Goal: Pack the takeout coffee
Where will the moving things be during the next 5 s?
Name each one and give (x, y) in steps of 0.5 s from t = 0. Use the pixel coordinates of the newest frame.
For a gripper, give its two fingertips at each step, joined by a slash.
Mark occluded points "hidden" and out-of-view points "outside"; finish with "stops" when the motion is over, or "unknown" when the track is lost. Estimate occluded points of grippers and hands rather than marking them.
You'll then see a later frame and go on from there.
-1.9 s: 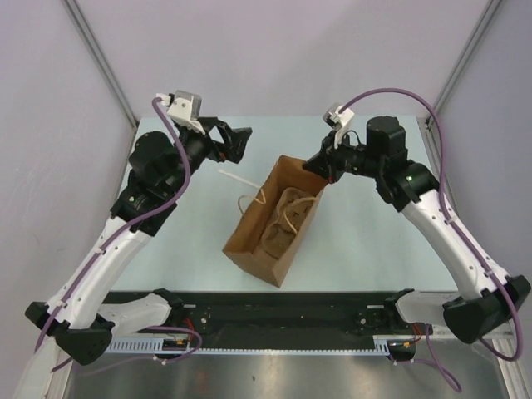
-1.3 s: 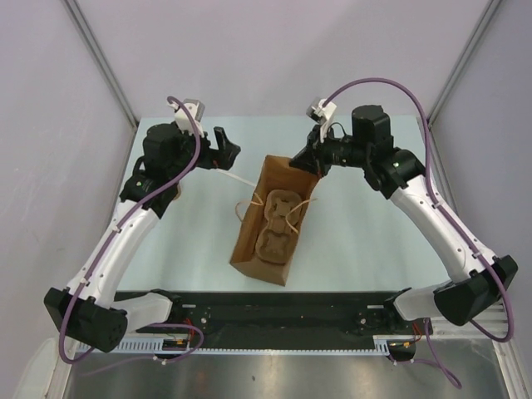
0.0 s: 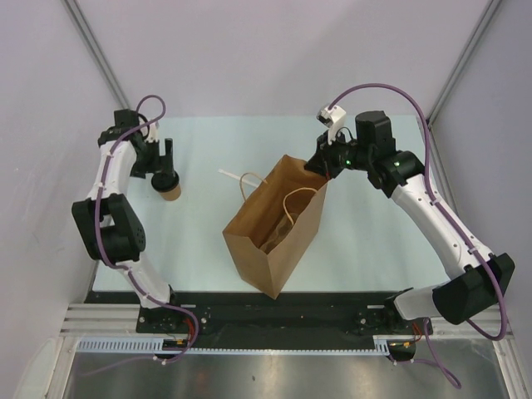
coffee cup with black lid: (167, 185) (167, 185) (167, 185) (167, 185) (166, 183) (172, 179) (184, 175) (189, 163) (203, 117) (241, 183) (259, 196)
robot's left gripper: (146, 177)/(173, 174) (149, 175)/(175, 173) (152, 179)/(176, 177) (152, 179)/(175, 176) (152, 177)/(174, 175) (151, 171)/(174, 171) (170, 164)/(193, 169) (176, 153)/(198, 158) (175, 98)/(198, 117) (225, 165)/(235, 193) (243, 179)/(257, 204)
robot's right gripper: (306, 166)/(306, 166) (306, 165)/(306, 165) (306, 165)/(306, 165) (306, 165)/(306, 165) (307, 164)/(307, 164) (310, 164)/(310, 164) (318, 175)/(331, 167) (316, 162)/(336, 141) (313, 158)/(331, 139) (312, 161)/(330, 143) (312, 169)/(320, 160)

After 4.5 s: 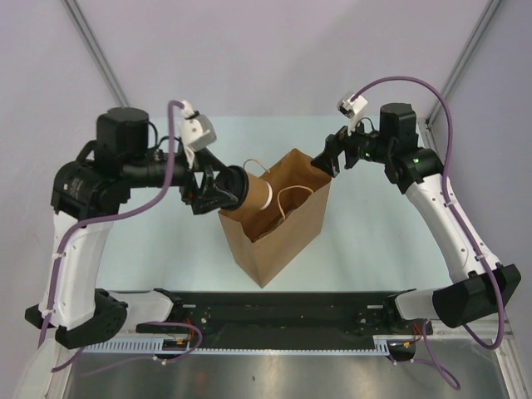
brown paper bag: (274, 217) (274, 217) (274, 220) (277, 230) (283, 228) (283, 227) (284, 227) (284, 226) (285, 226) (285, 227) (277, 213)
brown pulp cup carrier: (277, 232) (277, 232) hidden hidden hidden hidden hidden hidden hidden hidden (282, 213)
coffee cup with black lid: (245, 190) (260, 197) (270, 203) (273, 211) hidden hidden (270, 219) hidden hidden hidden hidden
robot's left gripper: (226, 169)/(237, 197) (245, 179)/(258, 204) (258, 181)/(272, 206) (263, 196)/(275, 221) (260, 201)/(272, 226) (261, 200)/(273, 224) (262, 203)/(273, 227) (263, 213)/(271, 239) (264, 214)/(271, 240) (262, 214)/(268, 241) (255, 203)/(264, 230)
robot's right gripper: (312, 161)/(329, 144) (312, 170)/(319, 162) (315, 176)/(315, 176) (321, 189)/(321, 189) (327, 209)/(334, 197) (308, 207)/(309, 201) (304, 255)/(303, 244) (320, 199)/(334, 169) (304, 192)/(311, 161) (287, 186)/(287, 178) (286, 175)/(286, 175)

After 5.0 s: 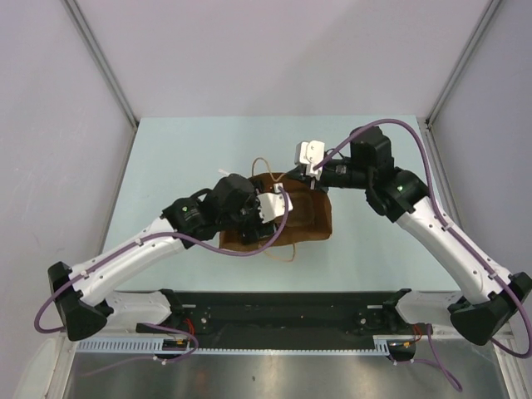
brown paper bag: (277, 212) (272, 229) (268, 237) (266, 235) (264, 233) (265, 227) (266, 221) (262, 214) (259, 211) (258, 207) (259, 196)
brown pulp cup carrier: (282, 213) (279, 222) (274, 226) (274, 226) hidden hidden hidden hidden hidden hidden hidden
robot's left gripper: (255, 203)/(264, 229) (246, 214)/(254, 239) (249, 212)/(256, 238) (255, 211)/(260, 237) (254, 210)/(258, 235) (257, 203)/(260, 229) (256, 198)/(258, 223) (255, 187)/(258, 212) (250, 188)/(252, 213) (249, 184)/(251, 209) (252, 179)/(254, 203)
robot's right gripper: (286, 175)/(286, 175) (283, 186)/(283, 186) (285, 198)/(285, 198) (284, 200)/(284, 200) (283, 203)/(283, 203) (284, 197)/(284, 197) (284, 194)/(284, 194) (282, 191)/(282, 191) (280, 191)/(280, 191) (279, 186)/(279, 186) (278, 182)/(278, 182)

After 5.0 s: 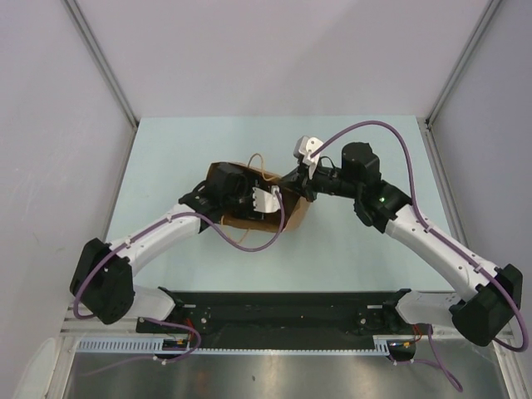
brown paper bag: (258, 197) (265, 183) (273, 175) (278, 169) (279, 167) (278, 168) (278, 169) (277, 167) (272, 167) (282, 165) (309, 148)
robot's left gripper: (251, 179)/(253, 204) (257, 173)/(258, 197) (261, 170)/(260, 193) (261, 168)/(260, 190) (262, 165)/(261, 186) (261, 166)/(262, 190) (262, 166)/(265, 191) (261, 164)/(267, 189) (259, 141)/(270, 168) (254, 117)/(270, 142) (219, 83)/(246, 99)
robot's right gripper: (278, 182)/(278, 182) (283, 168)/(283, 168) (293, 154)/(293, 154) (296, 146)/(296, 146) (298, 144)/(298, 144) (299, 142)/(299, 142) (300, 141)/(300, 141) (301, 141)/(301, 141) (298, 145)/(298, 145) (308, 144)/(308, 144) (339, 137)/(339, 137)

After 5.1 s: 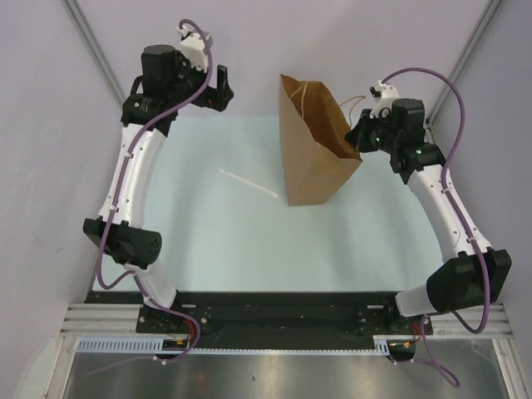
brown paper bag: (317, 143) (330, 138) (324, 143) (322, 145) (317, 148) (306, 155) (298, 161) (296, 160) (293, 159) (285, 161) (274, 165)
brown pulp cup carrier: hidden hidden hidden hidden (310, 174) (302, 179) (295, 183) (295, 184) hidden hidden hidden
coffee cup with black lid: hidden hidden hidden (311, 150) (303, 154) (290, 161) (281, 167) hidden hidden hidden hidden
white wrapped straw: (249, 184) (249, 184) (249, 184) (249, 184) (247, 184) (233, 186) (211, 168) (220, 87) (265, 51) (293, 83) (285, 109)
robot's left gripper: (205, 84)/(234, 94) (210, 140)/(233, 139) (222, 158)/(242, 157) (229, 173)/(249, 173) (231, 180)/(243, 179) (234, 182)/(234, 182) (213, 158)/(213, 158) (221, 75)/(221, 75) (275, 45)/(275, 45) (296, 84)/(296, 84) (288, 106)/(288, 106)
robot's right gripper: (346, 137)/(346, 137) (353, 137)/(353, 137) (353, 137)/(353, 137) (347, 137)/(347, 137) (340, 139)/(340, 139) (331, 142)/(331, 142) (325, 147)/(325, 147) (321, 144)/(321, 144) (318, 140)/(318, 140) (310, 139)/(310, 139) (298, 141)/(298, 141)

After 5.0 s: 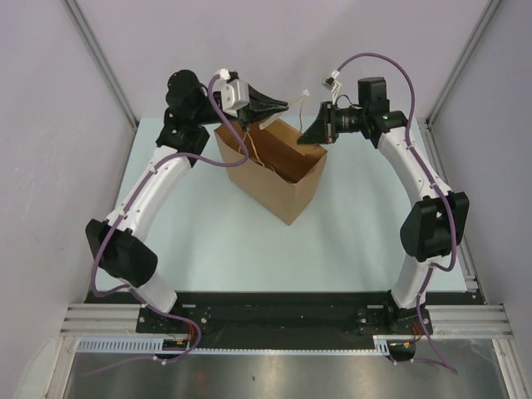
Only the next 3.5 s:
white wrapped straw: (284, 110) (273, 118) (264, 116) (270, 147) hidden hidden hidden hidden
robot's left gripper: (288, 106)/(288, 106) (277, 114)/(277, 114) (268, 114)/(268, 114) (269, 109)/(271, 124) (261, 77)/(272, 111) (213, 62)/(240, 90) (188, 188)/(213, 194) unknown
robot's right gripper: (298, 141)/(298, 141) (290, 139)/(291, 139) (288, 137)/(292, 134) (293, 129)/(303, 126) (317, 114)/(328, 108) (340, 123)/(353, 117) (346, 180)/(364, 177) unknown

